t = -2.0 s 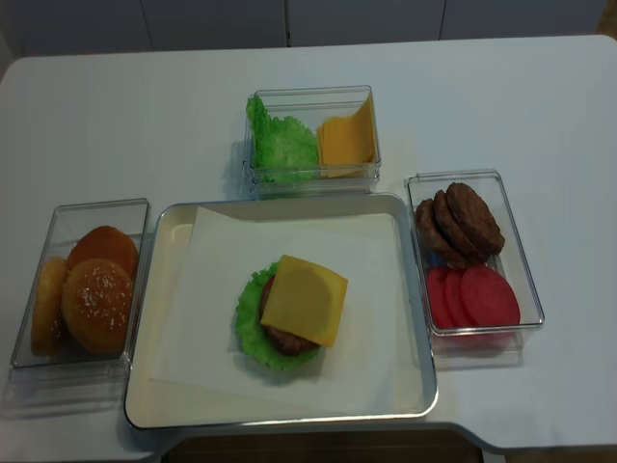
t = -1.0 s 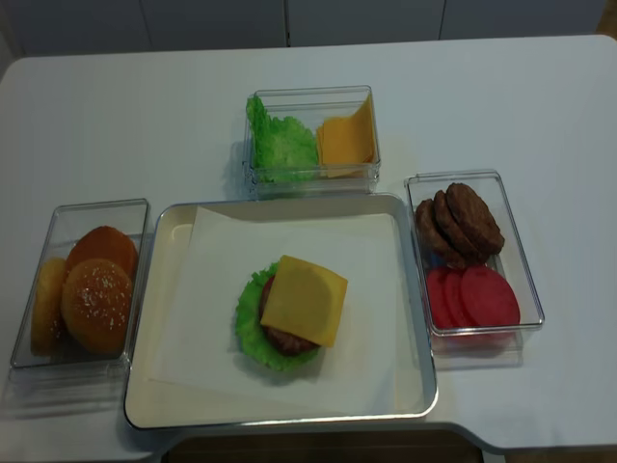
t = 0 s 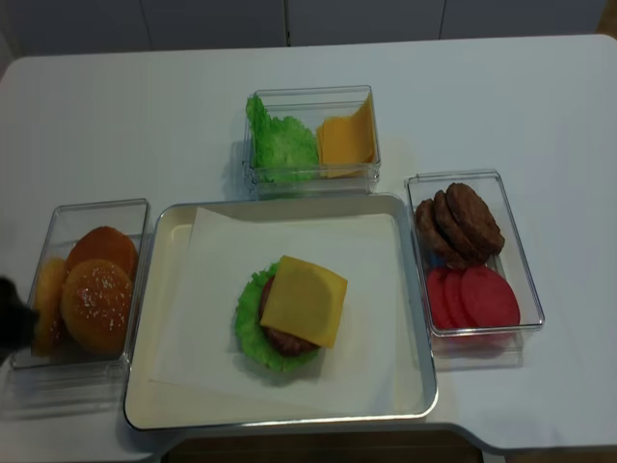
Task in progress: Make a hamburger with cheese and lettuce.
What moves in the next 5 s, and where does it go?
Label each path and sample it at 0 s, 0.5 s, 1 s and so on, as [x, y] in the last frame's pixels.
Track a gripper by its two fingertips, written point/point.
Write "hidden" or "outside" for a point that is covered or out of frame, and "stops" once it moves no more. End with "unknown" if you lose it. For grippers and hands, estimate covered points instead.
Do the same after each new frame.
sesame top bun: [51, 307] [51, 307] [51, 307] [53, 306] [54, 304] [54, 303] [54, 299] [54, 295] [51, 299] [43, 277] [58, 215]
black robot gripper: [36, 326]/[4, 355] [61, 287]/[42, 317] [69, 287]/[46, 320] [80, 283]/[52, 310] [82, 278]/[50, 299] [80, 276]/[45, 297] [83, 272]/[46, 297] [86, 269]/[46, 296] [84, 274]/[46, 301] [73, 247]/[43, 278] [68, 206]/[41, 209]

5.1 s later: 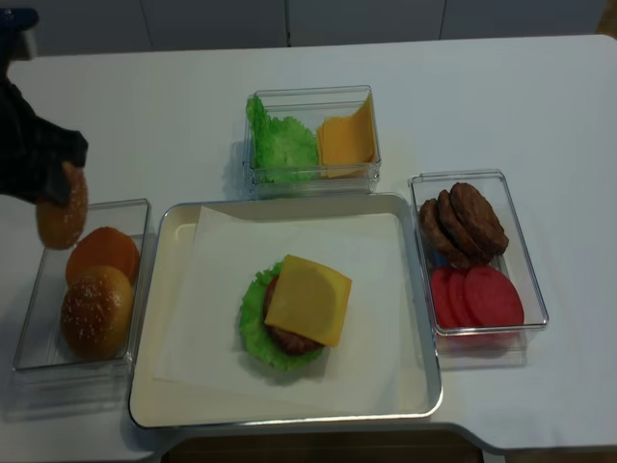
sesame top bun: [62, 204] [137, 163] [236, 183] [293, 224] [303, 269] [313, 270] [312, 274] [309, 279] [307, 284] [309, 283] [311, 281]
black robot gripper: [67, 200]/[40, 196] [133, 161]/[111, 165] [229, 179]/[205, 188] [284, 219]/[262, 229] [295, 262]/[272, 270] [304, 262]/[282, 271] [304, 266]/[281, 275] [302, 271]/[278, 279] [299, 276]/[276, 285] [301, 274]/[278, 283] [304, 272]/[281, 281]

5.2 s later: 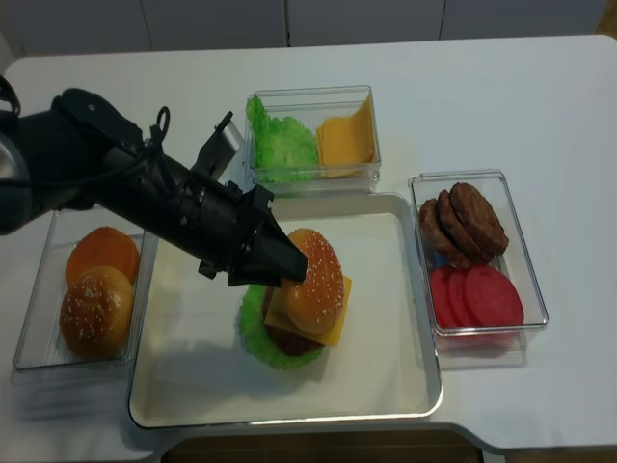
sesame top bun: [312, 281] [312, 282] [312, 282] [312, 281] [308, 279] [305, 283] [302, 285] [299, 290] [296, 295] stops
black robot gripper: [305, 271]/[281, 281] [305, 272]/[281, 282] [305, 272]/[281, 282] [304, 271]/[281, 282] [301, 268]/[278, 281] [296, 274]/[273, 288] [296, 277]/[269, 291] [292, 285]/[263, 300] [286, 295]/[257, 310] [283, 299]/[252, 315] [284, 291]/[250, 309]

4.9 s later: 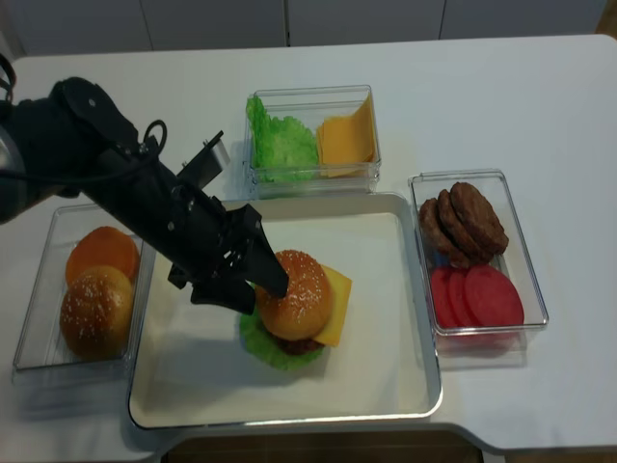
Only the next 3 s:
black robot gripper: [284, 290]/[252, 308] [283, 290]/[243, 312] [240, 262]/[197, 280] [133, 267]/[96, 270] [59, 328]/[40, 338] [6, 371]/[0, 388] outside

